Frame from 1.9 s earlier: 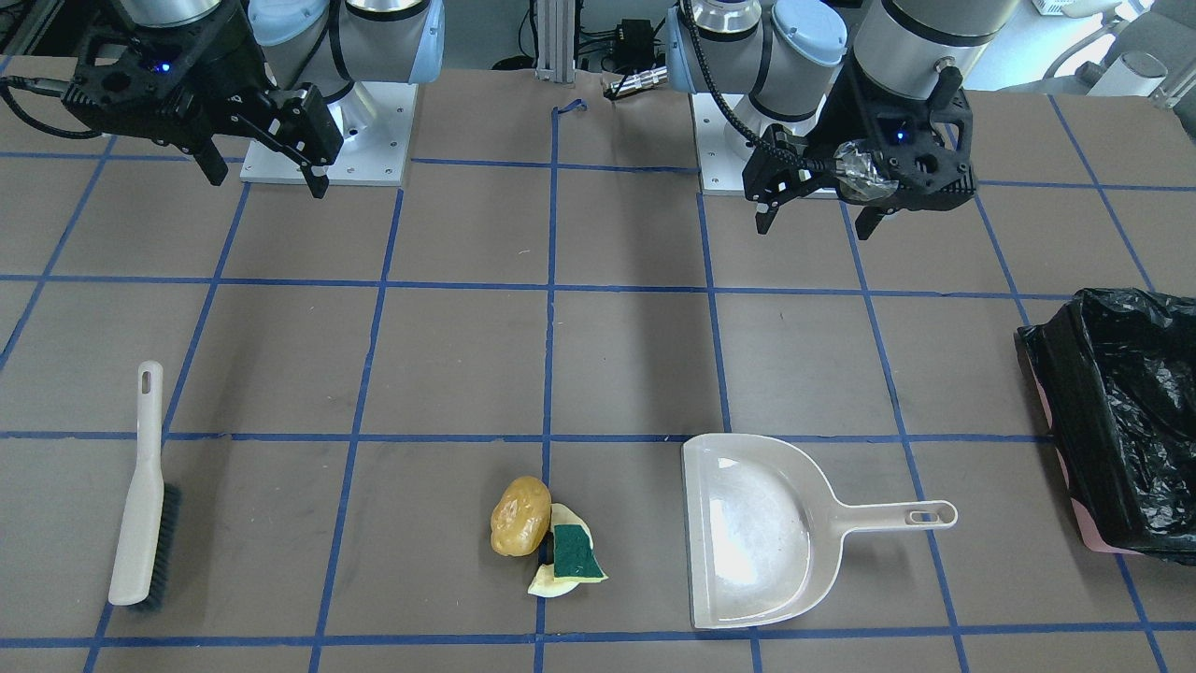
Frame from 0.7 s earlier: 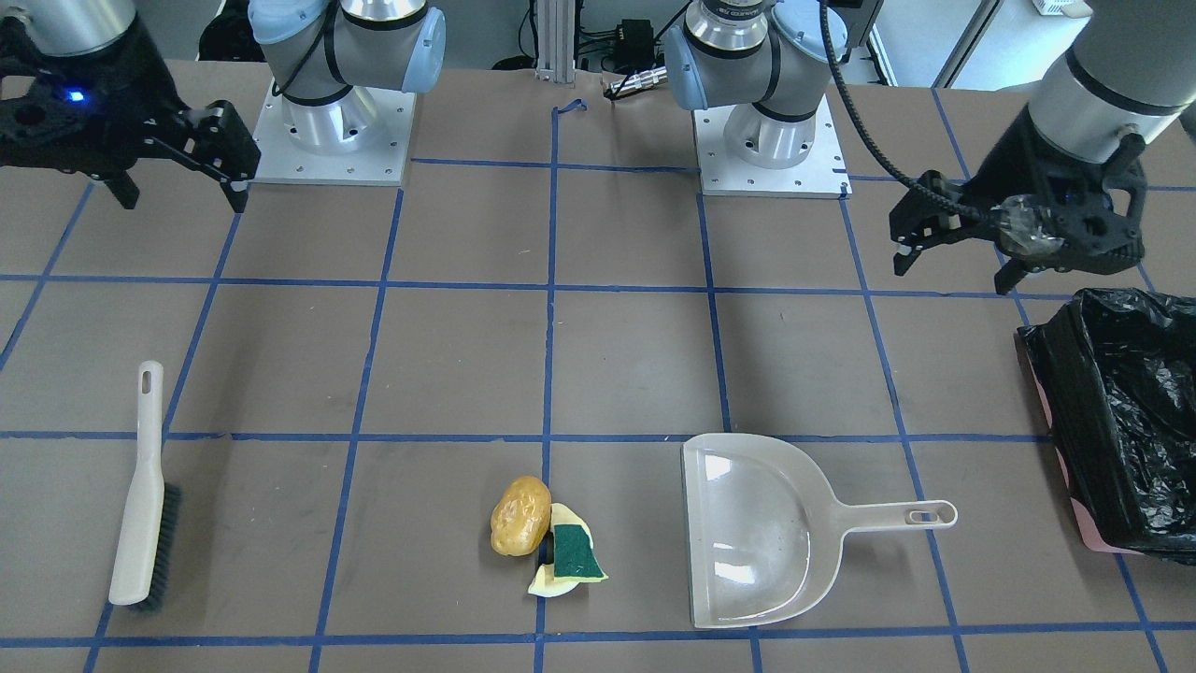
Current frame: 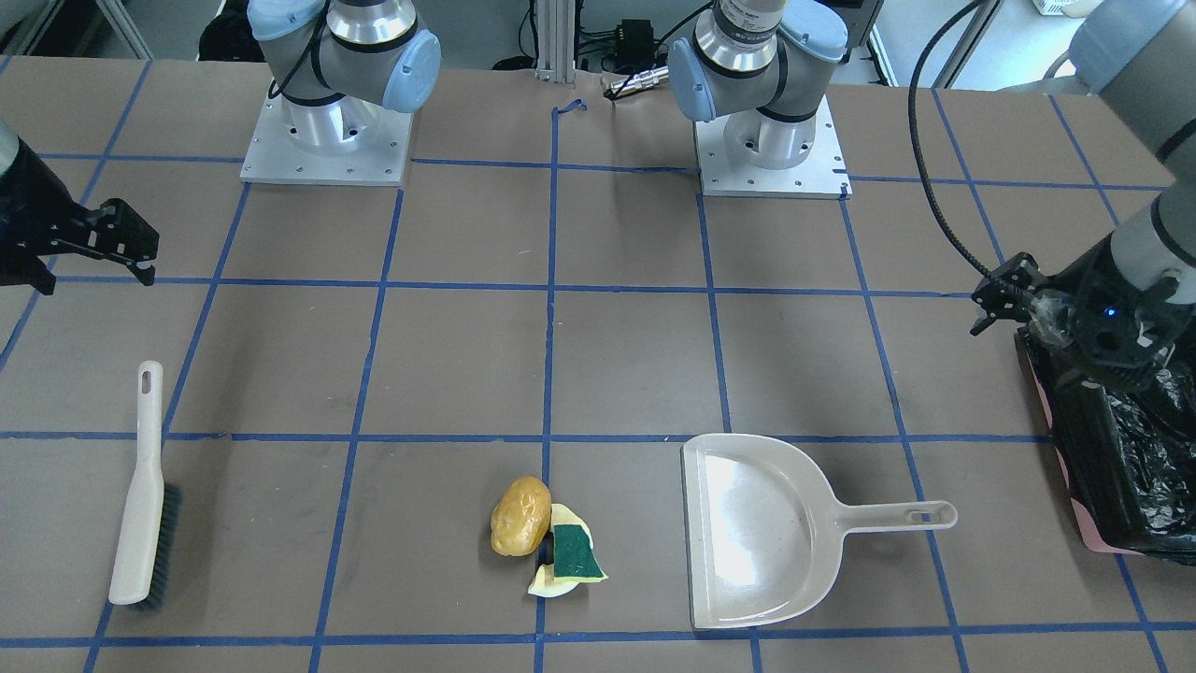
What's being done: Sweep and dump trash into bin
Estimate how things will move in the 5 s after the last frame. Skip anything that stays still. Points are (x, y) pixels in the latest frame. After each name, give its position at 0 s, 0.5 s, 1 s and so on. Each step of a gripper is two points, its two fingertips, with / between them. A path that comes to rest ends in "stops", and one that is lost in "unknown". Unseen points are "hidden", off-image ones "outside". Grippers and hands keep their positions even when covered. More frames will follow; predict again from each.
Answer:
white hand brush: (144, 494) (144, 494) (144, 494) (144, 494) (144, 494) (144, 494) (144, 494) (146, 494) (169, 498) (191, 503) (217, 506)
robot's left gripper: (1051, 389)/(974, 337) (1026, 501)/(966, 431) (971, 556)/(934, 477) (932, 563)/(904, 485) (910, 548)/(887, 473) (903, 543)/(881, 470) (899, 540)/(881, 481) (897, 539)/(881, 484) (896, 538)/(885, 498) stops
robot's right gripper: (149, 281)/(57, 289) (141, 326)/(55, 339) (158, 359)/(78, 373) (172, 384)/(96, 396) (185, 394)/(111, 403) (184, 395)/(115, 403) (183, 399)/(126, 405) (179, 402)/(132, 407) (165, 405)/(144, 407) (171, 413)/(149, 415) (252, 413)/(231, 413)

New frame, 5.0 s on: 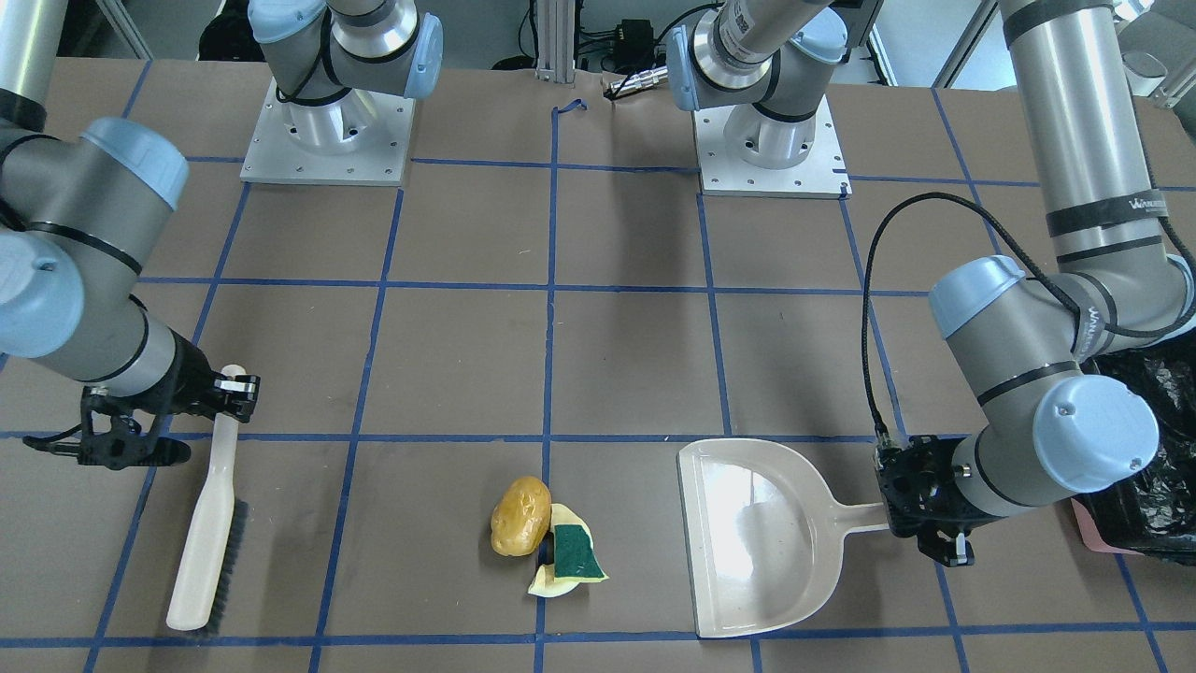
white hand brush: (213, 507) (308, 491) (404, 476) (453, 486) (496, 498) (550, 503) (603, 508) (657, 507) (712, 501) (711, 482) (684, 456)
yellow-brown potato: (520, 516) (520, 516) (520, 516) (521, 516) (541, 516) (591, 515) (640, 514) (697, 514) (759, 514) (775, 513) (771, 512)
green and yellow sponge: (576, 553) (576, 553) (576, 553) (576, 553) (590, 558) (626, 569) (662, 579) (705, 588) (752, 594) (767, 595) (768, 593)
pale yellow peel piece: (561, 555) (561, 555) (561, 555) (561, 555) (577, 556) (617, 557) (656, 559) (698, 566) (740, 576) stops
robot's right gripper: (248, 414)/(226, 413) (356, 405)/(336, 402) (442, 387)/(423, 385) (486, 390)/(467, 389) (506, 410)/(486, 409) (552, 424)/(532, 422) (618, 423)/(598, 422) (672, 421)/(652, 419) (729, 415)/(709, 413) (745, 402)/(725, 400) (708, 375)/(689, 373)

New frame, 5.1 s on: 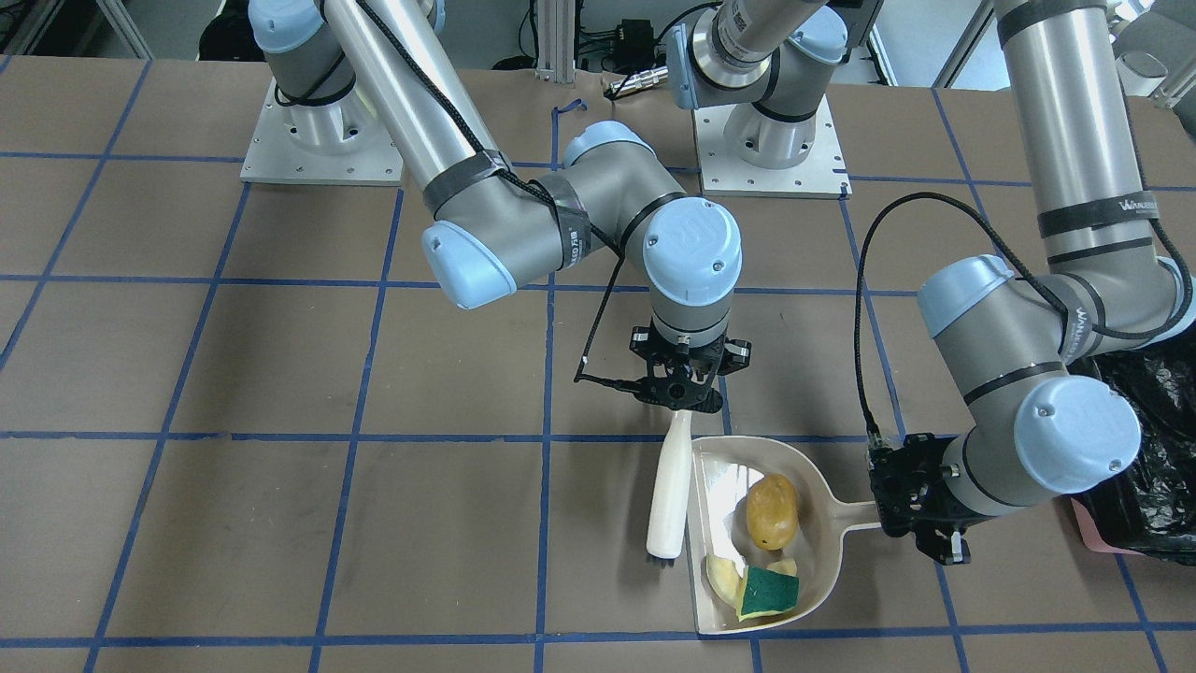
white hand brush: (678, 451) (526, 451) (376, 450) (263, 450) (161, 450) (132, 461) (129, 471) (133, 480) stops
white dustpan: (785, 531) (789, 533) (799, 533) (897, 506) (999, 474) (1120, 406) (1171, 374) (1194, 356) (1194, 361) (1194, 366) (1194, 372)
yellow-brown potato: (770, 512) (775, 513) (786, 512) (894, 483) (1005, 450) (1135, 383) hidden hidden hidden hidden (1108, 400)
green and yellow sponge: (768, 593) (774, 596) (787, 597) (902, 569) (1019, 536) (1155, 462) hidden hidden hidden hidden hidden
pale yellow peel piece: (740, 580) (744, 581) (754, 582) (860, 558) (971, 528) (1111, 457) hidden hidden hidden hidden hidden
robot's left gripper: (899, 527)/(892, 500) (900, 527)/(893, 500) (911, 525)/(903, 498) (985, 499)/(973, 471) (1143, 455)/(1127, 427) outside outside outside outside outside outside
robot's right gripper: (696, 372)/(676, 369) (572, 360)/(552, 356) (418, 348)/(395, 344) (281, 356)/(258, 354) (195, 355)/(172, 354) (166, 367)/(143, 367) (165, 389)/(143, 388) (173, 392)/(151, 392) (160, 389)/(139, 388) (166, 389)/(145, 388) (176, 392)/(155, 391)

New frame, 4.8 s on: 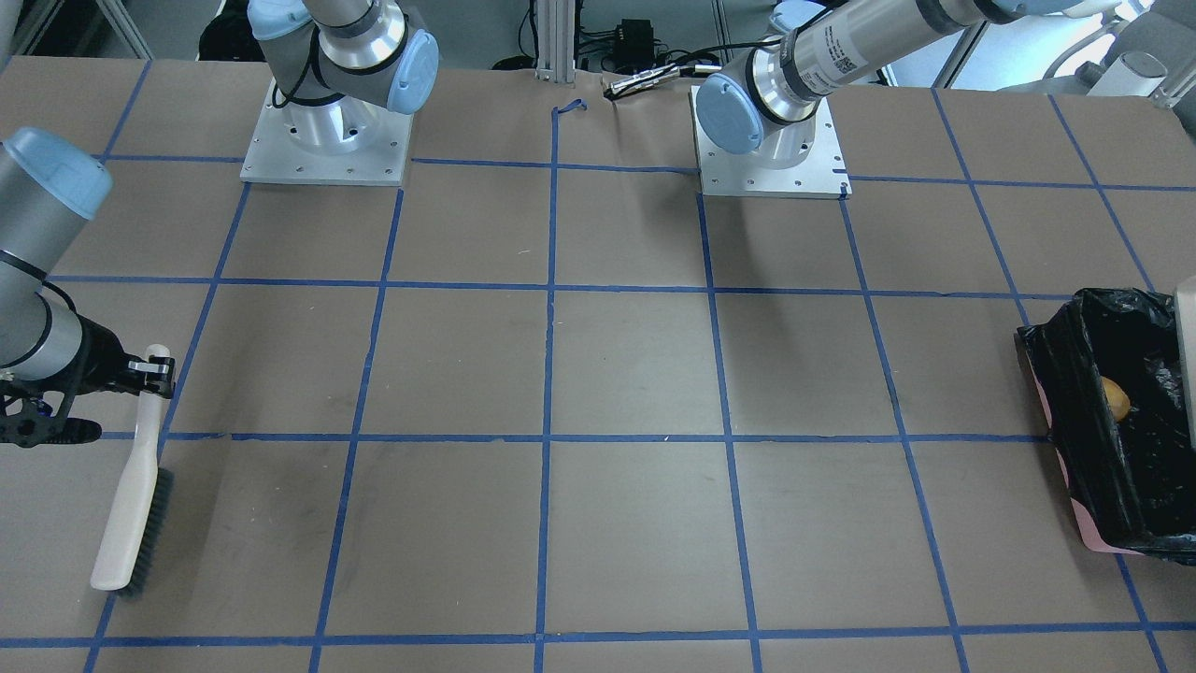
white dustpan: (1194, 370) (1194, 376) (1194, 374) (1194, 370) hidden hidden hidden hidden (1110, 466) (996, 499) (840, 546)
pale yellow peel piece: hidden hidden hidden (1183, 411) (1169, 443) (1155, 474) hidden hidden hidden hidden hidden
robot's left gripper: outside outside outside outside outside outside outside outside outside (1128, 500)/(1114, 469) (972, 527)/(961, 498)
robot's right gripper: (172, 390)/(151, 390) (181, 394)/(160, 394) (182, 397)/(160, 397) (185, 391)/(110, 390) (150, 346)/(61, 343) (239, 298)/(141, 296) (285, 287)/(187, 289) (326, 251)/(234, 259) (324, 240)/(232, 246) (313, 234)/(220, 238) (313, 235)/(220, 239)

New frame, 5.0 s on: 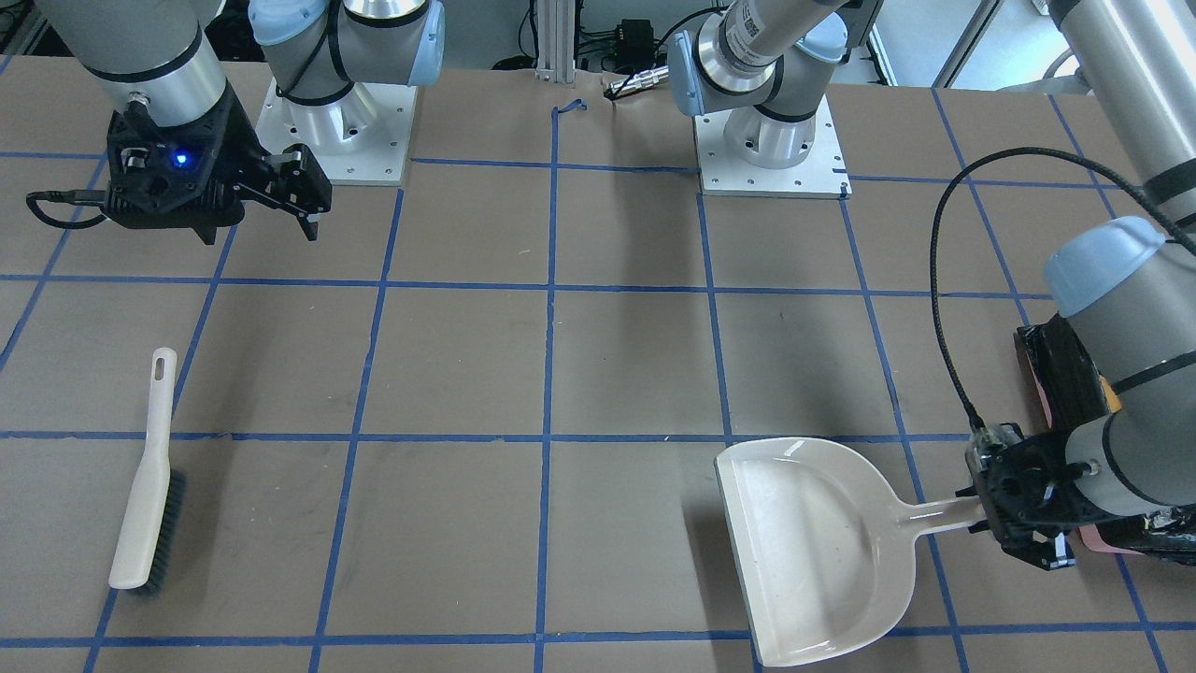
white dustpan: (841, 546) (823, 548) (804, 550) (790, 551) stops
robot's left gripper: (975, 526)/(964, 497) (928, 546)/(920, 517) (916, 555)/(909, 526) (908, 554)/(902, 525) (907, 554)/(899, 519) (902, 535)/(884, 490) (905, 458)/(866, 411) (919, 326)/(862, 294) (863, 244)/(809, 222) (852, 247)/(784, 231) (874, 227)/(789, 225)

